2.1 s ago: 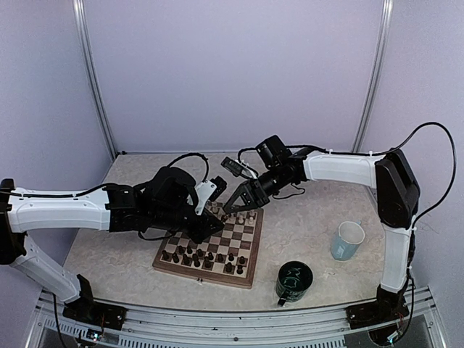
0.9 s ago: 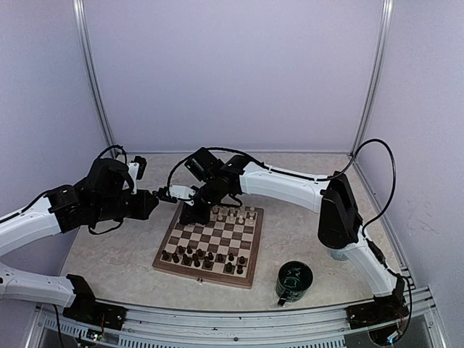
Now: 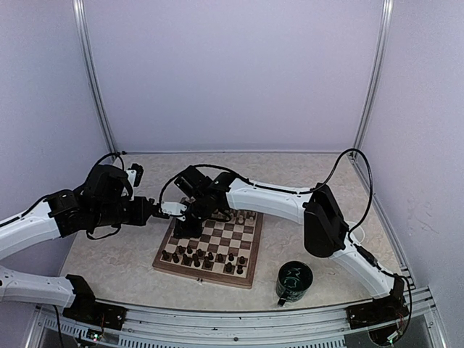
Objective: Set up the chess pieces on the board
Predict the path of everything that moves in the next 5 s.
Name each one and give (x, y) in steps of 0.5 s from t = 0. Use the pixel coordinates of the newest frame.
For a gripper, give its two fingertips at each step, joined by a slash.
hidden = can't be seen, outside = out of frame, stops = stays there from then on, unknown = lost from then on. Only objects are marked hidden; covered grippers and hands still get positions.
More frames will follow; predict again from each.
black bishop: (150, 202) (148, 199) (169, 201) (189, 213) hidden hidden hidden (225, 194) (226, 194) (226, 195) (220, 222)
robot's left gripper: (149, 208)/(153, 208) (147, 205)/(151, 205) (168, 209)/(172, 209) (197, 224)/(199, 224) (206, 232)/(208, 232) (205, 230)/(207, 229) (186, 190)/(193, 194) (207, 193)/(218, 201) (220, 187)/(226, 192) (225, 190)/(227, 192) (217, 210)/(219, 212)
robot's right gripper: (176, 238)/(176, 234) (175, 248)/(176, 238) (205, 213)/(204, 200) (216, 223)/(211, 208) (212, 231)/(206, 215) (211, 229)/(209, 224) (227, 213)/(226, 210) (227, 203)/(226, 200) (227, 205)/(226, 202) (228, 206)/(225, 201) (268, 201)/(268, 191)

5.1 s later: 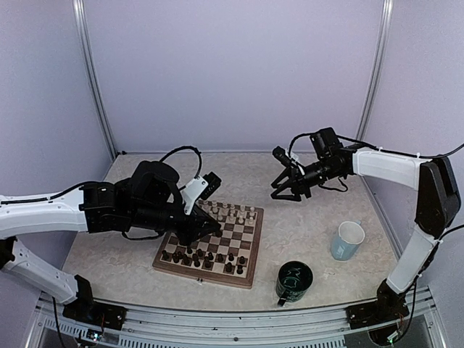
black bishop: (218, 232) hidden hidden hidden hidden hidden (219, 265) stops
robot's left gripper: (216, 224)/(219, 226) (218, 261)/(220, 264) (219, 262)/(221, 264) (221, 261)/(223, 264) (221, 257)/(223, 260) (219, 257)/(223, 262) (217, 244)/(225, 251) (174, 221)/(186, 225) (176, 236)/(185, 240) (179, 241)/(183, 242) (176, 237)/(179, 238)

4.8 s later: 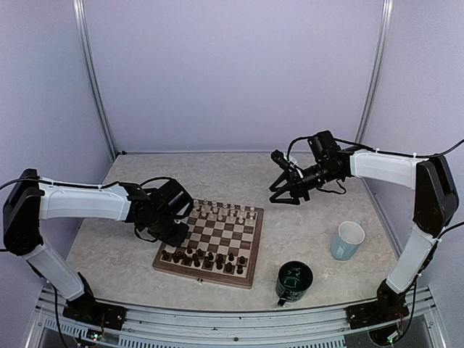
robot's left gripper: (178, 238)/(181, 240) (171, 240)/(174, 241) (170, 244)/(173, 245) (170, 245)/(173, 246) (168, 246)/(171, 246) (165, 244)/(171, 246) (174, 236)/(183, 240) (175, 244)/(185, 249) (173, 248)/(182, 253) (175, 253)/(181, 256) (178, 249)/(182, 252)

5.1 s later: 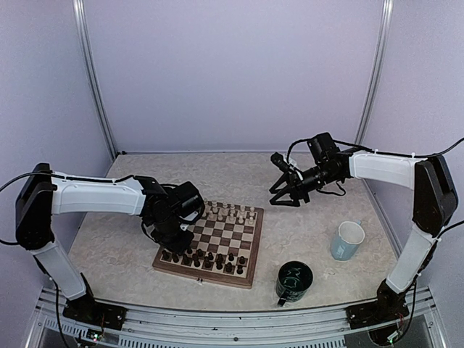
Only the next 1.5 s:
robot's left gripper: (179, 250)/(182, 252) (179, 248)/(183, 250) (178, 241)/(187, 245) (161, 163)/(182, 170)
robot's right gripper: (272, 202)/(272, 192) (272, 202)/(272, 192) (272, 202)/(272, 192) (300, 146)/(313, 129)

